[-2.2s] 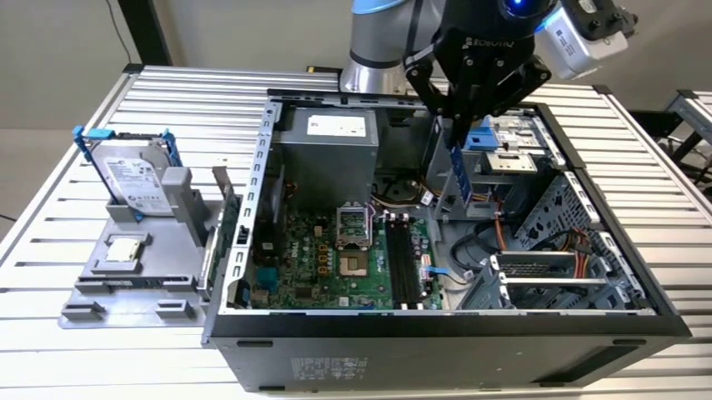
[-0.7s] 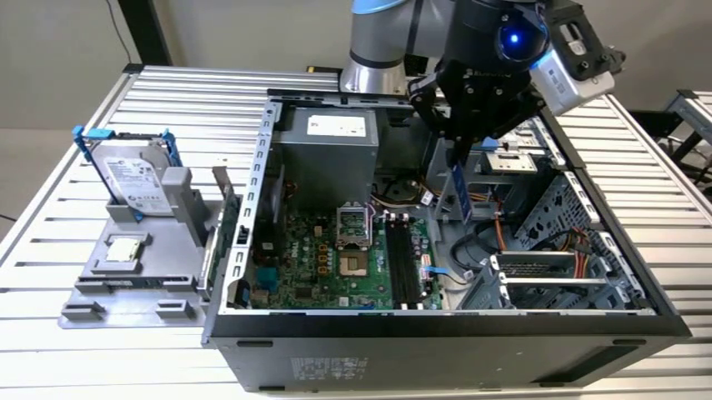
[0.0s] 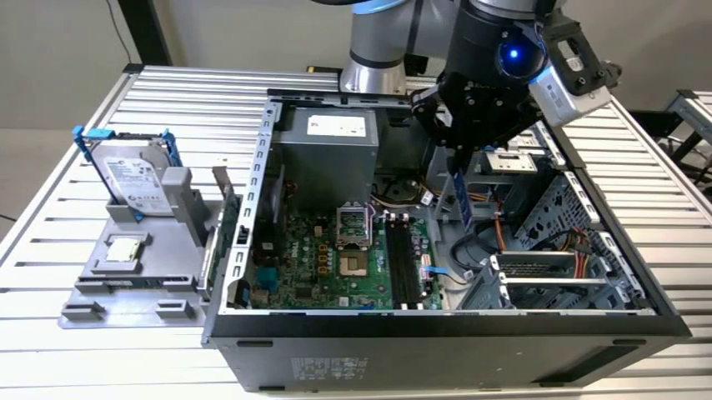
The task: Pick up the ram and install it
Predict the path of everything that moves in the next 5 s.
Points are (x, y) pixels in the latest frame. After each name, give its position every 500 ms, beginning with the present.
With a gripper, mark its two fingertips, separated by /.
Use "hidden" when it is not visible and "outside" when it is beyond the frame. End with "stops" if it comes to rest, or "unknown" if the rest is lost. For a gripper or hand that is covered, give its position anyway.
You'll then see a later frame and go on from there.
blue RAM stick: (462, 197) (462, 202) (463, 208) (461, 214) (458, 220) (450, 225) (443, 229) (437, 233) (430, 237) (423, 241) (422, 244)
gripper: (455, 168)/(455, 168) (456, 174)/(456, 174) (457, 179)/(457, 179) (456, 185)/(456, 185) (454, 190)/(454, 190) (448, 195)/(448, 195) (436, 200)/(436, 200) (426, 205)/(426, 205) (422, 209)/(422, 209) (419, 214)/(419, 214) (418, 221)/(418, 221)

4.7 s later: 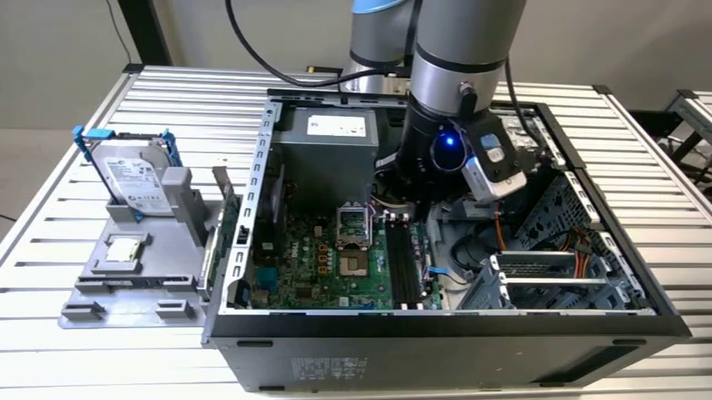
blue RAM stick: (421, 242) (422, 246) (423, 250) (422, 253) (421, 256) (420, 257) stops
gripper: (418, 217)/(418, 217) (419, 223)/(419, 223) (420, 227)/(420, 227) (419, 231)/(419, 231) (418, 235)/(418, 235) (416, 237)/(416, 237) stops

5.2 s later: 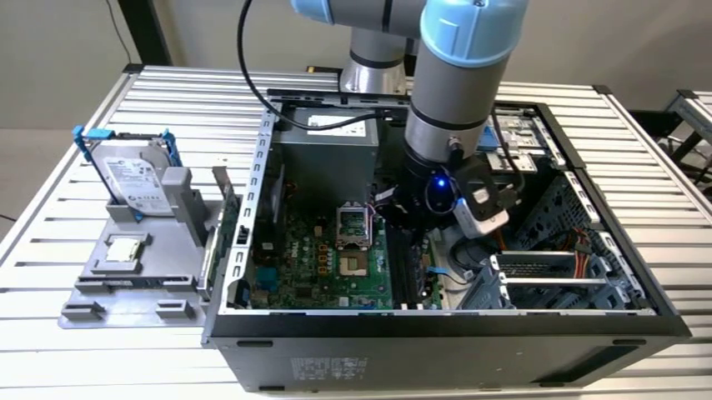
gripper: (414, 241)/(414, 241) (413, 242)/(413, 242) (413, 243)/(413, 243) (413, 243)/(413, 243) (413, 244)/(413, 244) (413, 246)/(413, 246) (412, 247)/(412, 247) (442, 240)/(383, 242) (444, 237)/(384, 238) (448, 227)/(386, 229) (435, 228)/(400, 229)

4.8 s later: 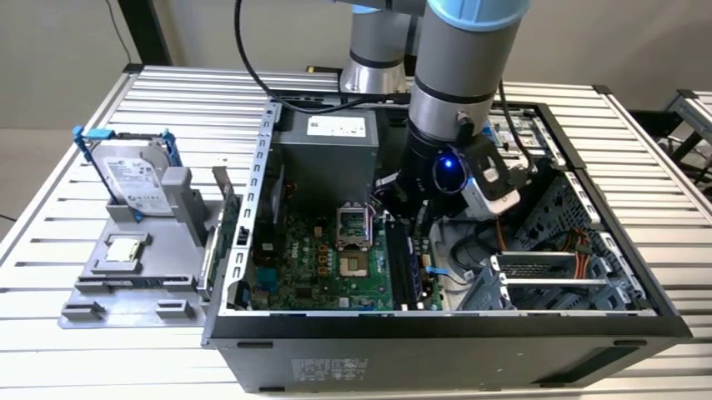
gripper: (449, 225)/(387, 226) (417, 232)/(417, 232) stops

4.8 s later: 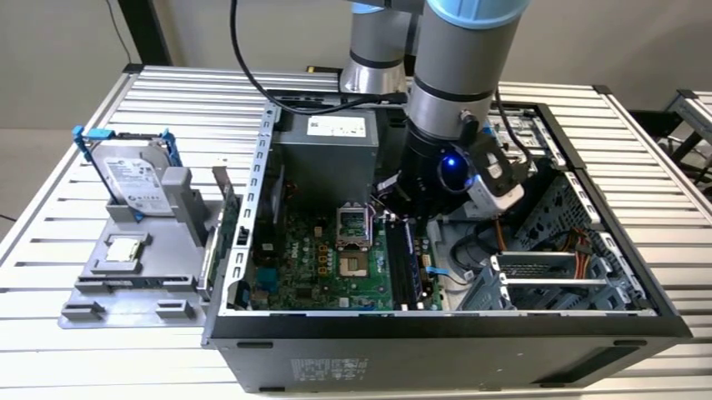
gripper: (417, 230)/(417, 230) (420, 222)/(420, 222) (423, 211)/(423, 211) stops

